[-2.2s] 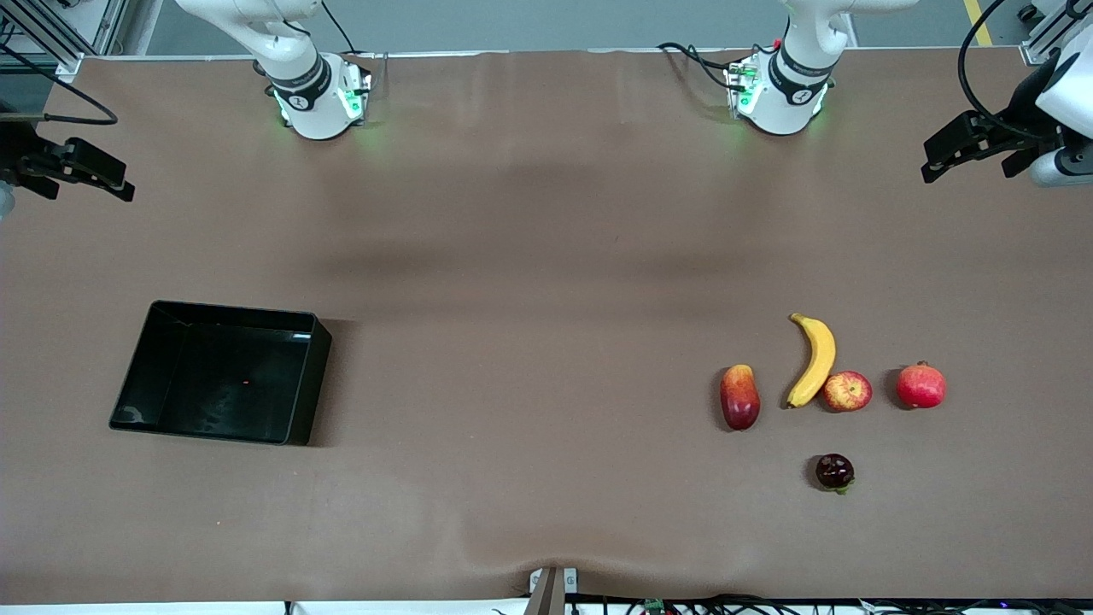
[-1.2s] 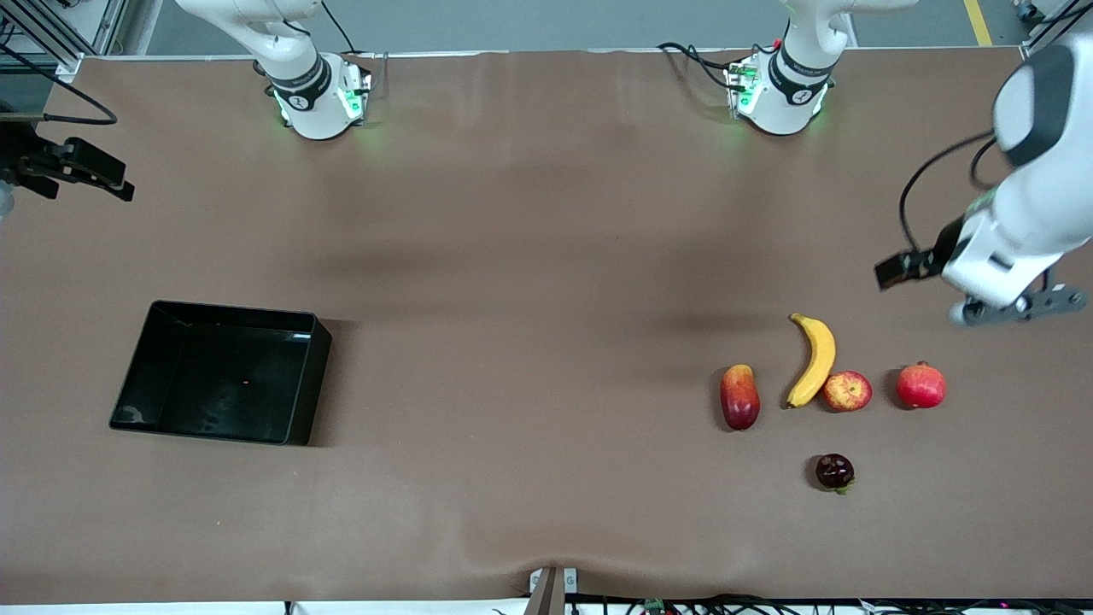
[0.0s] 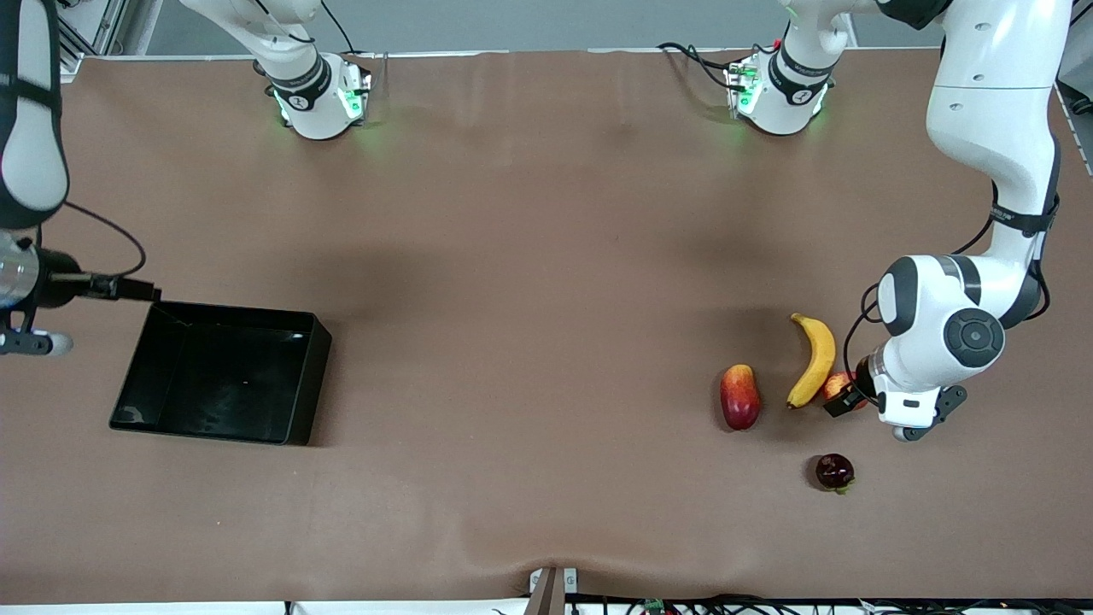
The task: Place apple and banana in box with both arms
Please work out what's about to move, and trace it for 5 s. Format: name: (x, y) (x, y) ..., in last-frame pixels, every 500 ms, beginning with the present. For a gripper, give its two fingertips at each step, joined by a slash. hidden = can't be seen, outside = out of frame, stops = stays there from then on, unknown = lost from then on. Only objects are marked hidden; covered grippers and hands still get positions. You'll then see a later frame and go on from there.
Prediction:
black box: (222, 372) (222, 372) (222, 372) (222, 372) (222, 373) (217, 376) (297, 369) (416, 356) (515, 338) (596, 319) (598, 316)
red-yellow apple: (847, 391) (855, 391) (864, 391) (870, 365) (874, 330) (868, 328) (866, 328) (862, 327) (816, 318) (749, 307) (693, 315)
robot's left gripper: (831, 406)/(865, 377) (832, 402)/(863, 377) (845, 403)/(873, 381) (858, 372)/(892, 348) (854, 337)/(893, 315) (844, 335)/(885, 313) (843, 335)/(884, 313) (844, 335)/(885, 314) (790, 325)/(830, 305) (728, 312)/(767, 292) (672, 324)/(706, 302)
robot's right gripper: (100, 292)/(155, 297) (110, 341)/(159, 345) (119, 359)/(163, 360) (135, 362)/(174, 362) (156, 365)/(161, 366) (148, 375)/(149, 375) (206, 383)/(208, 383) (334, 361)/(335, 361) (452, 330)/(454, 330) (515, 315)/(516, 315) (497, 319)/(527, 321)

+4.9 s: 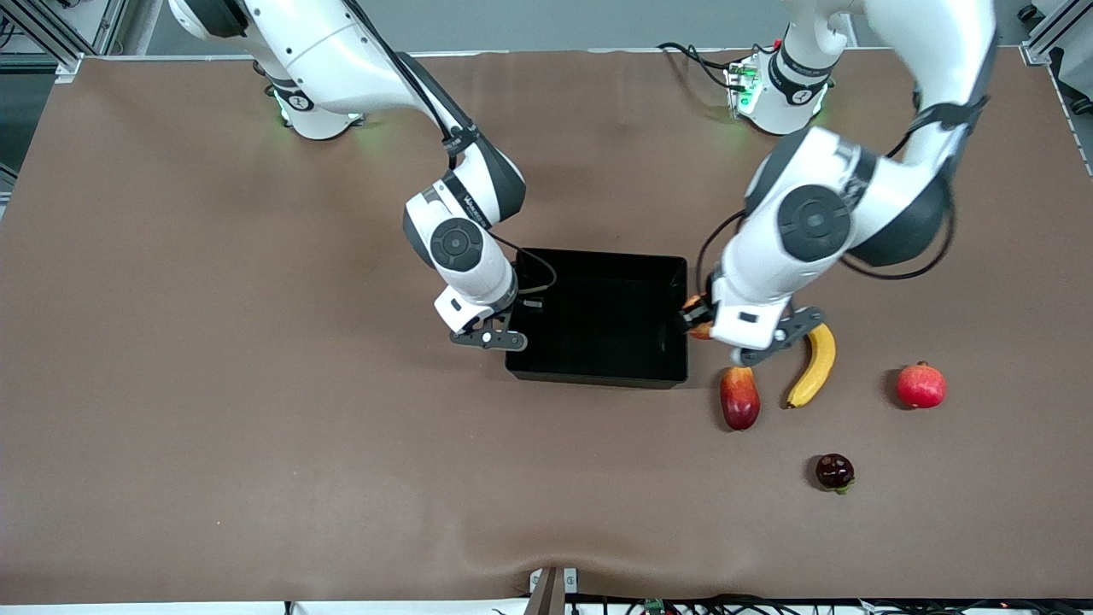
red-yellow apple: (707, 316) (647, 311) hidden (642, 301) stops
yellow banana: (815, 359) (815, 359) (815, 359) (815, 359) (815, 359) (815, 359) (815, 359) (815, 359) (815, 359) (799, 354) (729, 333)
robot's left gripper: (690, 323)/(725, 302) (632, 316)/(662, 295) (624, 309)/(653, 291) (625, 315)/(661, 293) (660, 334)/(702, 306) (821, 361)/(870, 340) (824, 353)/(871, 343) (811, 347)/(854, 347) (813, 346)/(833, 347) (803, 350)/(824, 351) (739, 312)/(763, 316)
robot's right gripper: (504, 317)/(527, 319) (428, 328)/(477, 335) (291, 331)/(342, 334) (135, 291)/(189, 293) (74, 228)/(137, 229) (42, 207)/(111, 211) (48, 209)/(119, 213) (52, 222)/(123, 226) (55, 235)/(125, 239) (62, 245)/(131, 248) (81, 234)/(146, 236)

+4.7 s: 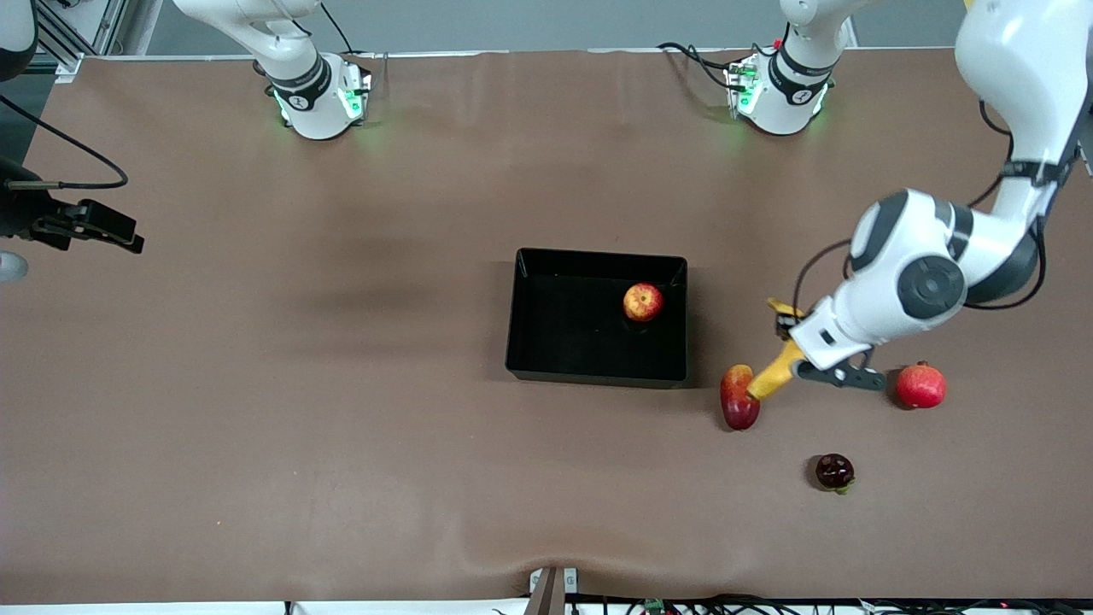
yellow banana: (784, 350) (676, 317) (604, 305) (582, 313) stops
robot's left gripper: (787, 337)/(810, 341) (679, 293)/(702, 297) (604, 281)/(626, 283) (585, 297)/(606, 297) (575, 297)/(594, 297) (572, 315)/(618, 312) (670, 320)/(727, 302) (776, 290)/(841, 269) (851, 255)/(922, 236) (930, 217)/(1003, 204) (924, 192)/(998, 182)

